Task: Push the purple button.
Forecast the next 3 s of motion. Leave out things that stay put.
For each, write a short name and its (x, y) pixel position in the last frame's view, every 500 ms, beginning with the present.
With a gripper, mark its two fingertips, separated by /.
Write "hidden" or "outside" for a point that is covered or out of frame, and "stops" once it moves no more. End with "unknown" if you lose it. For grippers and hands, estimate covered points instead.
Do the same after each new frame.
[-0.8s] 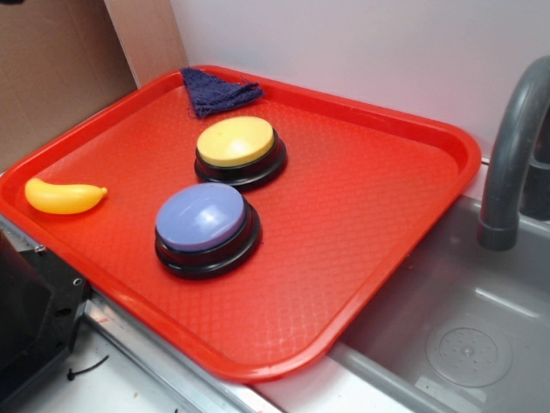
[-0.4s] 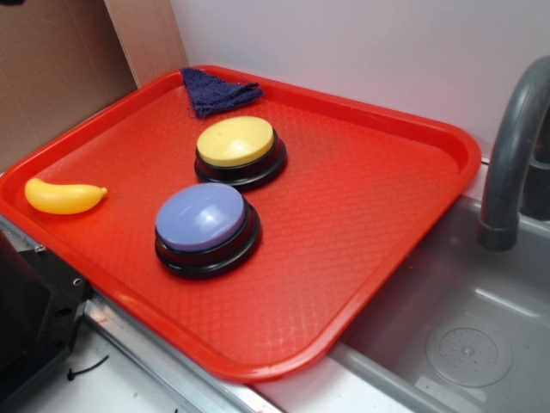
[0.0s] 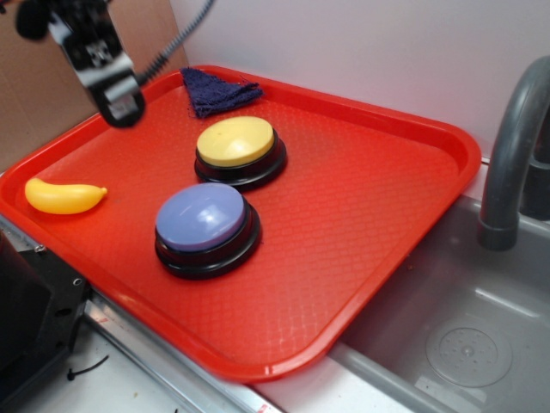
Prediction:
robot's right gripper: (110, 80)/(134, 111) (186, 155)/(201, 198) (187, 156)/(202, 199) (203, 195)/(218, 240) (190, 179)/(207, 224) (173, 136)/(193, 180) (165, 118)/(186, 161)

